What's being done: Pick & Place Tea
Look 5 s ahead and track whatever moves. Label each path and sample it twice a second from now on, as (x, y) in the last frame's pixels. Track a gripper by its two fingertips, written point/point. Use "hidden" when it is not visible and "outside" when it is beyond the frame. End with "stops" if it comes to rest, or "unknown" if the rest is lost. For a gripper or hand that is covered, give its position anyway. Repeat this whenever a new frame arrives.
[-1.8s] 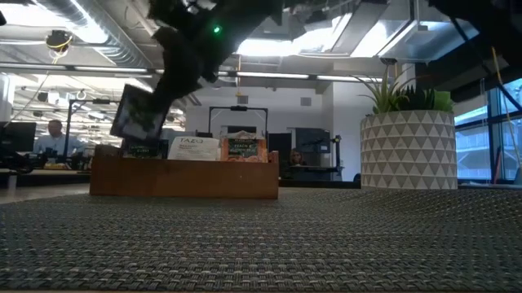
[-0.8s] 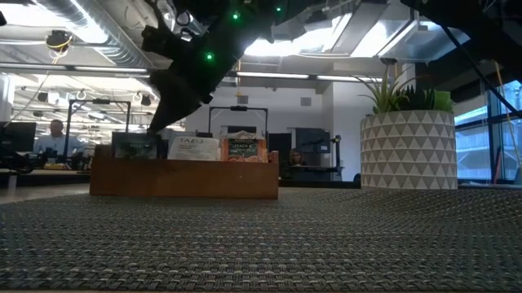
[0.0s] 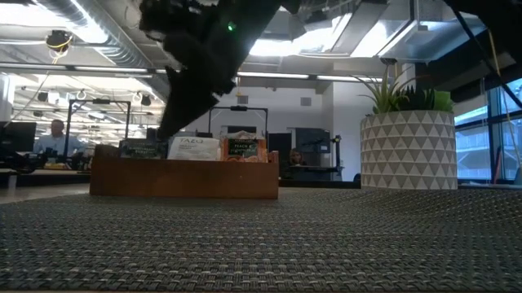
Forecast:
robot's right gripper: (162, 138)/(168, 136) (113, 130)/(125, 131) (111, 127)/(123, 129) (111, 128)/(124, 130) (116, 132)/(127, 134) (110, 130)/(125, 137) (75, 107)/(95, 120) (10, 71)/(60, 112) outside/(43, 120) (16, 158)/(50, 182) (18, 159)/(50, 184)

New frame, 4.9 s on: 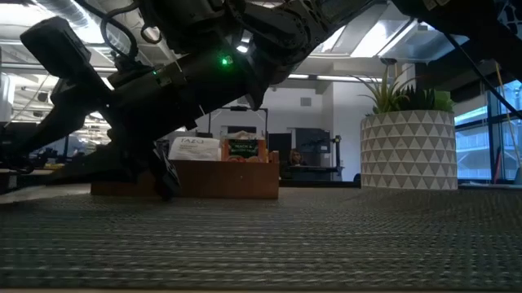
dark green tea packet: hidden (13, 199) (20, 196) (21, 196) (35, 179) (57, 152) (135, 120) (140, 130) (142, 157) (144, 165) (144, 165)
robot's right gripper: (14, 157)/(47, 182) (29, 172)/(62, 193) (36, 144)/(72, 159) (19, 190)/(60, 206) (32, 195)/(46, 201) (86, 133)/(86, 133) (151, 103)/(151, 103) (164, 123)/(164, 123) (161, 128)/(162, 128) (148, 118)/(157, 118) (42, 111)/(71, 120)

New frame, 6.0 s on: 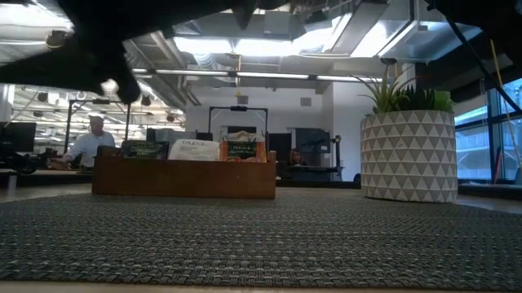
orange tea packet: hidden hidden hidden hidden (21, 133) (207, 100) (244, 137) (244, 151) (244, 159) (245, 166) (245, 167)
robot's right gripper: outside outside outside outside (42, 110)/(43, 111) (243, 69)/(243, 69) (245, 121)/(245, 121) (251, 138)/(251, 138) (248, 135)/(249, 135) (254, 159)/(254, 159) (244, 145)/(246, 144)

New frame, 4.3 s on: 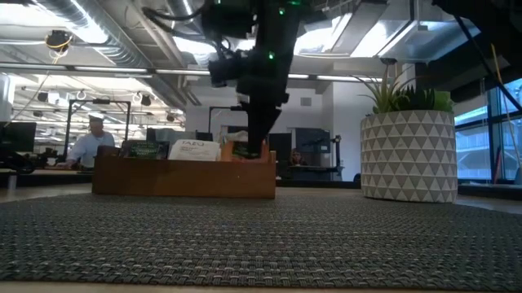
orange tea packet: hidden hidden hidden hidden hidden hidden hidden hidden hidden (71, 151) (176, 136)
robot's right gripper: (252, 151)/(252, 151) (252, 155)/(252, 154) (230, 127)/(235, 126) (69, 29)/(91, 47) (34, 58)/(60, 82) outside outside outside (2, 183)/(3, 184) (99, 106)/(99, 106) (170, 86)/(170, 86)

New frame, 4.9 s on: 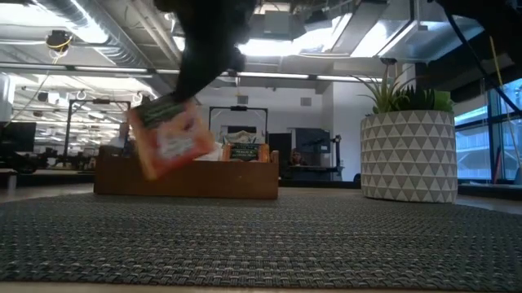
orange tea packet: (170, 135) (199, 138) (228, 140) (247, 146) (252, 156) (258, 167) stops
wooden tea box: (187, 175) (187, 175) (187, 175) (189, 175) (193, 175) (198, 176) stops
robot's left gripper: outside outside outside outside (22, 21)/(20, 20) (64, 42)/(63, 40) (165, 9)/(164, 6) outside outside (161, 13)/(160, 11) (156, 11)/(154, 8)
robot's right gripper: (178, 98)/(178, 98) (101, 60)/(102, 61) (229, 62)/(229, 62) (260, 129)/(260, 129) (274, 150)/(274, 150) (260, 130)/(262, 131) (307, 62)/(304, 71) outside outside (389, 14)/(386, 19) (394, 10)/(389, 21)

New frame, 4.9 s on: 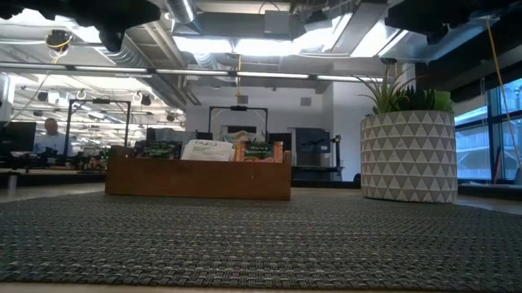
robot's left gripper: (160, 12)/(159, 9) (131, 20)/(129, 18) (118, 40)/(116, 38) (102, 53)/(99, 50) stops
robot's right gripper: (390, 10)/(387, 18) (397, 9)/(390, 22) (392, 21)/(386, 30) (392, 4)/(384, 17) (394, 7)/(383, 21) outside/(385, 7) outside/(415, 11) (439, 41)/(427, 52) (440, 63)/(430, 71) stops

